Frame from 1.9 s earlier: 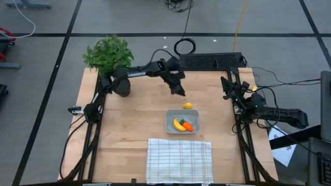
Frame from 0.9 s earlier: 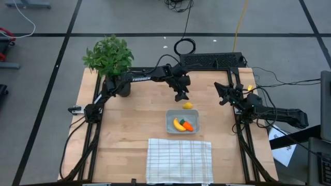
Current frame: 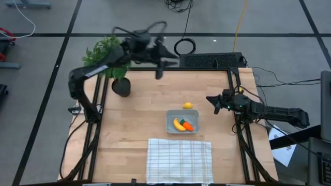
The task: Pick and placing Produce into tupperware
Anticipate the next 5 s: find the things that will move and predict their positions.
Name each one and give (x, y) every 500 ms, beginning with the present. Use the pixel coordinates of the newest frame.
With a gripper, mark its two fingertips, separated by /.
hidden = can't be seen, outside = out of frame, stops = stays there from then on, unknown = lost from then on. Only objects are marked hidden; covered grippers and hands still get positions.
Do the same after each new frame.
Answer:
robot's left gripper: (177, 57)/(177, 63) (163, 57)/(163, 58) (160, 52)/(160, 53) (159, 51)/(159, 52) (156, 49)/(156, 50) (156, 52)/(156, 53) (155, 54)/(155, 55) (154, 52)/(154, 53) stops
robot's right gripper: (207, 97)/(207, 97) (204, 97)/(204, 97) (196, 99)/(196, 99) (193, 101)/(193, 101) (191, 102)/(192, 99) (191, 102)/(192, 98) (189, 102)/(190, 98) (189, 105)/(189, 100) (188, 105)/(187, 99) (188, 106)/(187, 101) (188, 108)/(187, 103)

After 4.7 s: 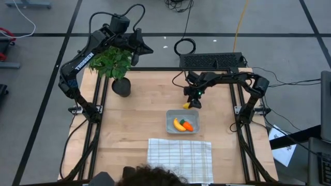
yellow lemon: (188, 106) (187, 106) (187, 106) (186, 103) (182, 92) (179, 85) (178, 85) (181, 84) (184, 83) (195, 84) (206, 85)
robot's left gripper: (152, 51)/(152, 52) (152, 50)/(152, 51) (152, 51)/(152, 52) (152, 52)/(151, 52) (150, 50)/(150, 50) (150, 48)/(150, 49) (162, 69)/(162, 69) (150, 59)/(150, 60) (138, 85)/(138, 87) (149, 98)/(149, 99) (150, 102)/(150, 103)
robot's right gripper: (188, 107)/(188, 102) (187, 108)/(186, 103) (187, 108)/(186, 104) (187, 106)/(187, 102) (181, 93)/(181, 89) (180, 83)/(179, 78) (179, 86)/(178, 81) (176, 82)/(175, 77) (185, 83)/(183, 77) (200, 83)/(199, 76) (209, 88)/(208, 81)

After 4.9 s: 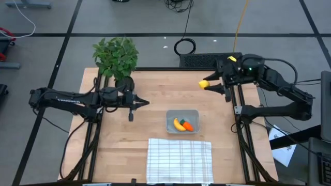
yellow lemon: (204, 84) (207, 86) (203, 90) (196, 106) (184, 121) stops
robot's right gripper: (206, 86)/(205, 79) (208, 83)/(209, 77) (207, 91)/(205, 85) (203, 100)/(202, 95) (194, 101)/(194, 99) stops

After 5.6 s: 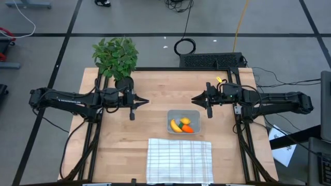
robot's right gripper: (193, 100)/(193, 98) (190, 100)/(190, 98) (188, 109)/(188, 107) (187, 118)/(186, 113) (185, 121)/(185, 114) (184, 122)/(184, 115) (185, 122)/(185, 115) (185, 123)/(184, 116) (184, 123)/(183, 117) (183, 123)/(183, 117) (182, 121)/(182, 115)

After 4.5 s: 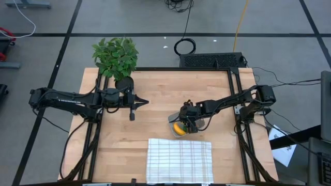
yellow lemon: (184, 122) (183, 121) (182, 118) (183, 113) (186, 108) (194, 103) (199, 100) (200, 100) (201, 99) (197, 101) (191, 103)
robot's right gripper: (183, 123)/(183, 117) (182, 121)/(182, 115) (183, 121)/(182, 115) (184, 116)/(184, 109) (187, 111)/(186, 104) (195, 106)/(194, 98) (202, 103)/(201, 95) (203, 103)/(202, 95) (203, 103)/(202, 95) (202, 103)/(201, 95) (192, 107)/(191, 100)

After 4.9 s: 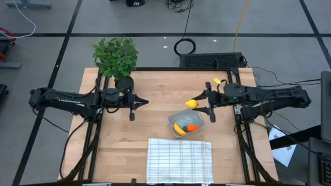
yellow lemon: (192, 104) (189, 101) (187, 104) (185, 108) (185, 113) (187, 114) (189, 115) (189, 116) (188, 119) stops
robot's right gripper: (193, 107)/(193, 99) (190, 104)/(190, 97) (188, 107)/(188, 100) (186, 111)/(185, 104) (186, 115)/(185, 109) (189, 117)/(187, 110) (190, 118)/(188, 112) (191, 118)/(189, 112) (189, 120)/(188, 114) stops

